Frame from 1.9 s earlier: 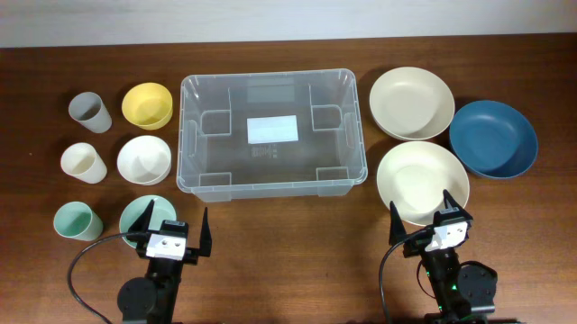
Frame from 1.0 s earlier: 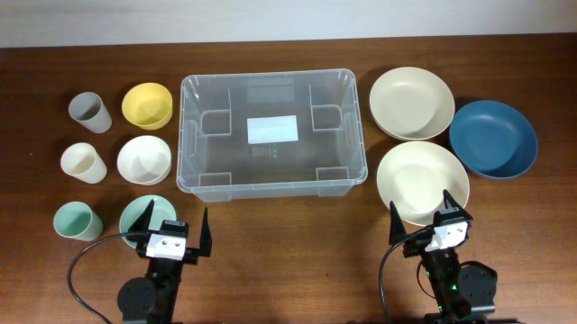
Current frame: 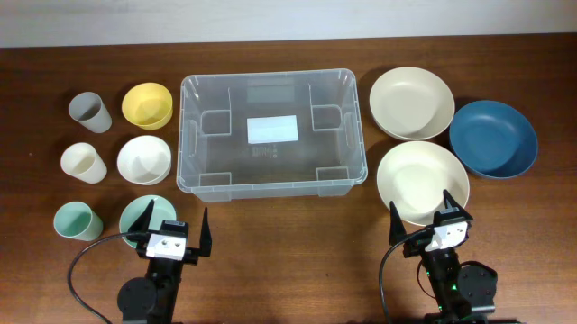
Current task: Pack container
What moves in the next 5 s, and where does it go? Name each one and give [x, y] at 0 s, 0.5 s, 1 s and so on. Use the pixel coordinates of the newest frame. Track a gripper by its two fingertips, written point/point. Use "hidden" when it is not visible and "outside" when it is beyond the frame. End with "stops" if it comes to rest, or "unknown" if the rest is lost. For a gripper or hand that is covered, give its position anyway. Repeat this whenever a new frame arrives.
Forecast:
robot's right gripper: [394, 202]/[441, 193] [416, 197]/[471, 189] [428, 182]/[486, 177] [478, 190]/[520, 227] [451, 186]/[480, 221] [443, 203]/[469, 238] [437, 207]/[462, 241] [439, 207]/[457, 232] [442, 209]/[452, 225] [445, 220]/[445, 220] [435, 217]/[435, 217]

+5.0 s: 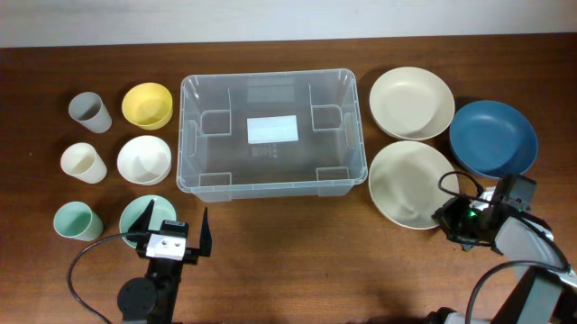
cream plate: [414, 184] [439, 174] [409, 103] [280, 118] [247, 121] [243, 128] [242, 131] [240, 135] [240, 143] [239, 151] [243, 151]
robot's right gripper: [435, 217]/[435, 217] [459, 211]/[459, 211] [438, 129]/[438, 129] [317, 134]/[317, 134] [288, 130]/[288, 130] [282, 136]/[283, 136] [280, 139]/[280, 139] [278, 142]/[280, 143] [272, 146]/[277, 147] [259, 145]/[284, 153] [300, 130]/[305, 132]

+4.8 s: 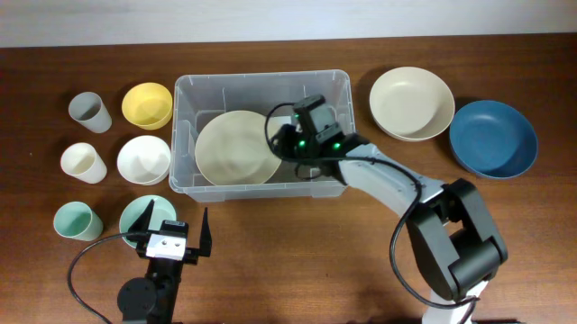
cream plate: [239, 151] [248, 151] [257, 150] [260, 148] [258, 149] [256, 149] [256, 149] [256, 149] [255, 149] stops
clear plastic bin: [265, 135] [272, 135] [278, 134] stops
robot's right gripper: [276, 140]/[286, 144] [313, 131]/[314, 132] [299, 140]/[300, 140] [305, 140]/[305, 140] [295, 135]/[295, 135] [300, 135]/[300, 135] [324, 129]/[324, 129] [309, 136]/[309, 136] [302, 141]/[302, 141] [296, 141]/[296, 141] [295, 141]/[295, 141]

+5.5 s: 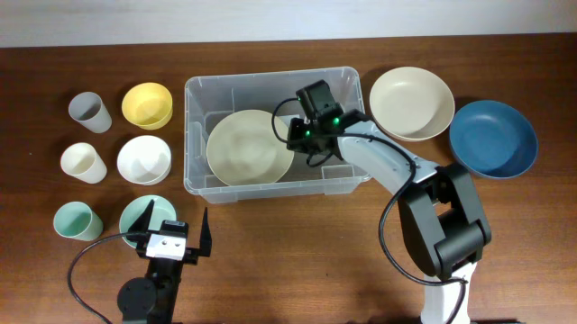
blue plate: [493, 140] [493, 140] [493, 140] [493, 140] [493, 140] [494, 140] [505, 144] [519, 148] [541, 97] [359, 98] [292, 111]
robot's right gripper: [296, 140]/[296, 140] [325, 77]/[359, 84] [498, 86]/[533, 121] [512, 141]/[536, 178] [501, 155]/[520, 192] [496, 165]/[510, 193] [504, 175]/[505, 175] [532, 185]/[532, 185] [547, 134]/[547, 134] [388, 112]/[388, 112] [303, 133]/[303, 133]

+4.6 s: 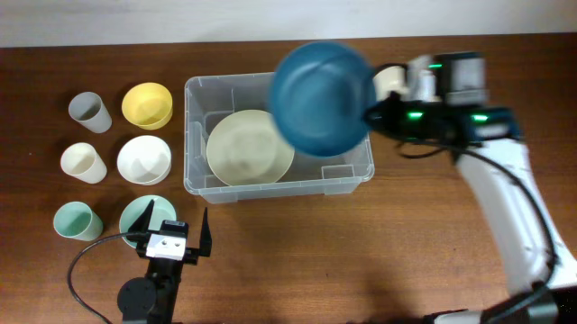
blue plate: [323, 98] [284, 114] [252, 129] [249, 137] [250, 141] [249, 149] stops
robot's right gripper: [361, 116]/[361, 116] [300, 134]/[300, 134] [291, 139]/[292, 139] [289, 142]/[291, 142] [288, 142]/[291, 143] [268, 140]/[295, 147] [286, 111]/[320, 117] [455, 45]/[494, 74] [433, 95]/[462, 119] [421, 112]/[449, 134] [420, 111]/[447, 133]

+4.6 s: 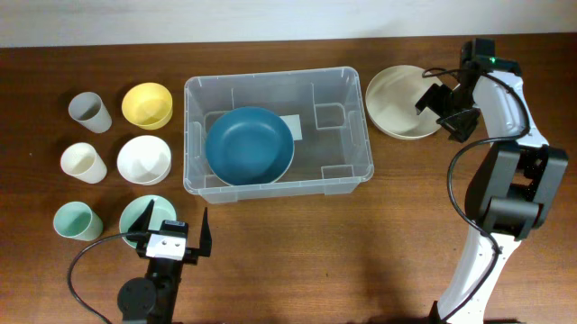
beige plate: [408, 102] [408, 102] [408, 102] [408, 102] [418, 92] [429, 83] [427, 55] [317, 80] [263, 115] [249, 130] [249, 140]
robot's right gripper: [420, 113]/[448, 135] [420, 113]/[447, 134] [419, 117]/[443, 135] [424, 123]/[436, 132] [429, 126]/[429, 126] [450, 113]/[450, 113] [453, 85]/[453, 85] [344, 87]/[344, 87] [293, 126]/[293, 126] [290, 129]/[290, 129] [281, 130]/[294, 133]

